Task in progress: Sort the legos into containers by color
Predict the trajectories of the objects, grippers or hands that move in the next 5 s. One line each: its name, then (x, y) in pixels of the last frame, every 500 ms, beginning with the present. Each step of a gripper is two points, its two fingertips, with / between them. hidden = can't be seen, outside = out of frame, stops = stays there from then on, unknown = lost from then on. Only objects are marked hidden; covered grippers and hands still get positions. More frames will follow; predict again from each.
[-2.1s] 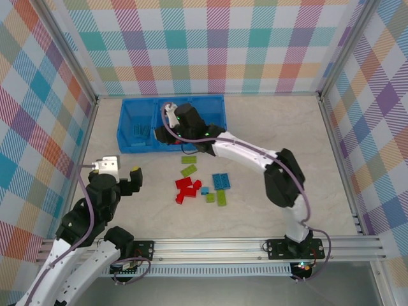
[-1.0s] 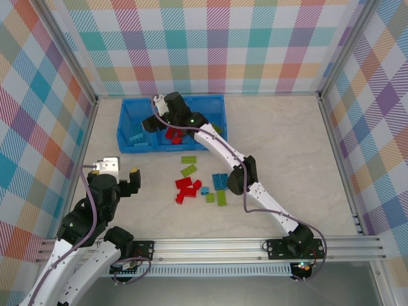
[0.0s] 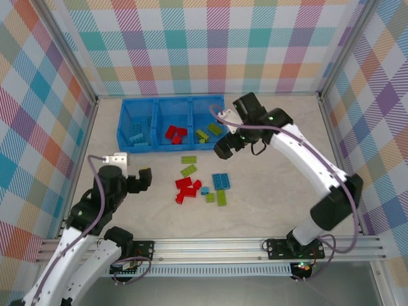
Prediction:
long green lego brick: (189, 159) hidden hidden hidden hidden hidden hidden hidden (207, 133) stops
robot's left gripper: (120, 168)/(146, 169) (172, 161)/(194, 161) (179, 157)/(199, 157) (182, 161)/(195, 160) (186, 150)/(199, 150) (202, 121)/(216, 122) (195, 121)/(214, 123) (174, 143)/(191, 162) (172, 171)/(181, 197) (174, 177)/(181, 204) (173, 175)/(180, 202)
robot's right gripper: (219, 150)/(236, 135) (230, 159)/(251, 150) (232, 159)/(253, 149) (230, 161)/(249, 151) (225, 163)/(244, 156) (228, 164)/(247, 157) (228, 166)/(247, 162) (219, 198)/(236, 195) (217, 204)/(228, 202) (223, 195)/(229, 194) (207, 130)/(213, 130)

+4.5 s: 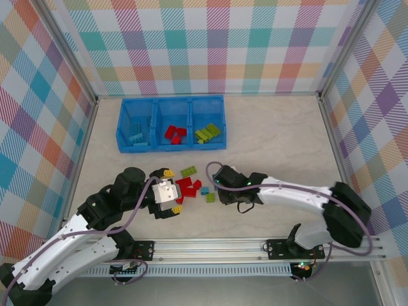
small red lego brick: (180, 199) (180, 199) (180, 199) (180, 199) hidden hidden hidden hidden (170, 131) stops
robot's left gripper: (174, 177)/(181, 204) (173, 175)/(180, 202) (172, 175)/(180, 200) (167, 174)/(185, 180) (174, 195)/(186, 199) (179, 191)/(182, 192) (175, 130)/(179, 129) (172, 121)/(182, 121) (192, 148)/(203, 150) (195, 177)/(204, 181) (196, 180)/(203, 184)
robot's right gripper: (223, 194)/(229, 193) (207, 130)/(212, 129) (202, 125)/(212, 123) (223, 168)/(236, 164) (223, 191)/(238, 189) (224, 189)/(239, 186) (219, 175)/(234, 169) (219, 173)/(235, 167) (220, 172)/(236, 167) stops

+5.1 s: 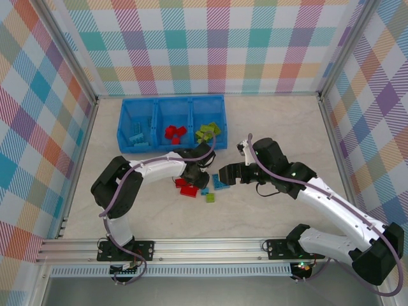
robot's left gripper: (196, 180)/(202, 184) (198, 177)/(201, 179) (174, 113)/(178, 113) (170, 100)/(182, 98) (211, 143)/(223, 143) (208, 180)/(219, 181) (208, 178)/(214, 179) (210, 176)/(210, 176) (204, 176)/(204, 176) (152, 127)/(152, 127) (133, 120)/(136, 118)
robot's right gripper: (219, 174)/(236, 171) (219, 175)/(236, 171) (220, 174)/(236, 171) (220, 174)/(237, 171) (233, 175)/(253, 175) (234, 176)/(254, 176) (234, 176)/(254, 176) (233, 176)/(253, 176) (232, 175)/(251, 175) (208, 173)/(223, 170) (210, 169)/(224, 164)

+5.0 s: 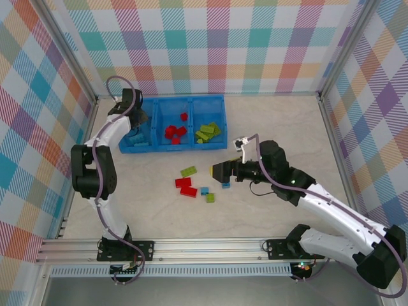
small green lego brick: (210, 198) (210, 198) (210, 198) hidden hidden hidden hidden hidden hidden hidden (209, 119)
small blue lego brick: (205, 191) (205, 191) (205, 191) (205, 191) hidden (194, 170) (194, 170) (194, 170) (194, 170) hidden hidden
robot's left gripper: (133, 120)/(137, 118) (138, 118)/(147, 114) (156, 153)/(172, 168) (164, 170)/(175, 193) (168, 174)/(176, 199) (167, 172)/(176, 196) (167, 172)/(176, 197) (169, 173)/(178, 197) (161, 167)/(177, 185) (156, 162)/(175, 163) (184, 173)/(199, 168)
robot's right gripper: (210, 168)/(224, 163) (208, 168)/(224, 165) (200, 198)/(220, 192) (209, 202)/(218, 200) (209, 192)/(215, 190) (212, 167)/(226, 164) (209, 172)/(218, 169) (208, 152)/(214, 149) (200, 125)/(210, 120) (208, 139)/(228, 128) (224, 168)/(243, 161)

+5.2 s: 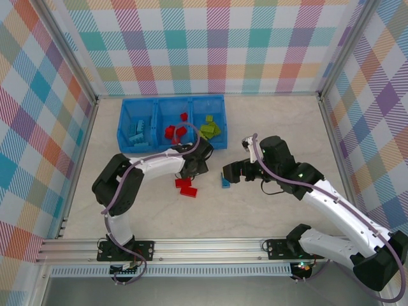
long green lego brick: hidden hidden (184, 165) (184, 165) (184, 165) (184, 165) hidden hidden hidden hidden (206, 135)
robot's left gripper: (188, 172)/(201, 168) (190, 169)/(197, 167) (188, 156)/(194, 154) (133, 120)/(138, 115) (133, 121)/(142, 113) (146, 142)/(162, 146) (150, 185)/(162, 202) (149, 187)/(162, 209) (155, 182)/(167, 206) (148, 172)/(167, 188) (151, 173)/(173, 172)
robot's right gripper: (224, 169)/(243, 163) (224, 171)/(243, 165) (223, 172)/(242, 167) (224, 173)/(242, 169) (220, 177)/(239, 175) (188, 178)/(208, 174) (176, 169)/(193, 166) (179, 166)/(186, 164) (188, 152)/(195, 150) (203, 123)/(212, 121) (203, 122)/(221, 118)

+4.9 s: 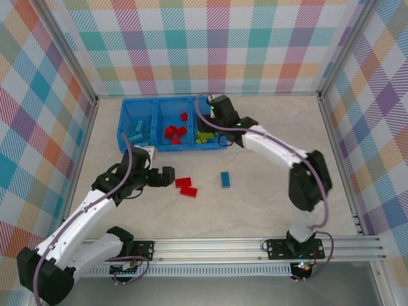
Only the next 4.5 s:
long red lego brick: (183, 182) (183, 182) hidden hidden hidden (177, 119) (173, 119) (168, 119) stops
robot's left gripper: (149, 172)/(171, 173) (167, 180)/(189, 177) (173, 181)/(191, 178) (178, 180)/(189, 177) (160, 126)/(172, 122) (165, 111)/(182, 106) (169, 107)/(189, 106) (182, 158)/(195, 180) (175, 181)/(180, 207) (159, 163)/(174, 186)
robot's right gripper: (201, 120)/(216, 118) (214, 160)/(232, 154) (215, 173)/(232, 168) (215, 174)/(232, 169) (216, 173)/(234, 168) (221, 174)/(239, 169) (221, 176)/(241, 174) (221, 182)/(239, 181) (222, 183)/(230, 182) (197, 163)/(203, 162)

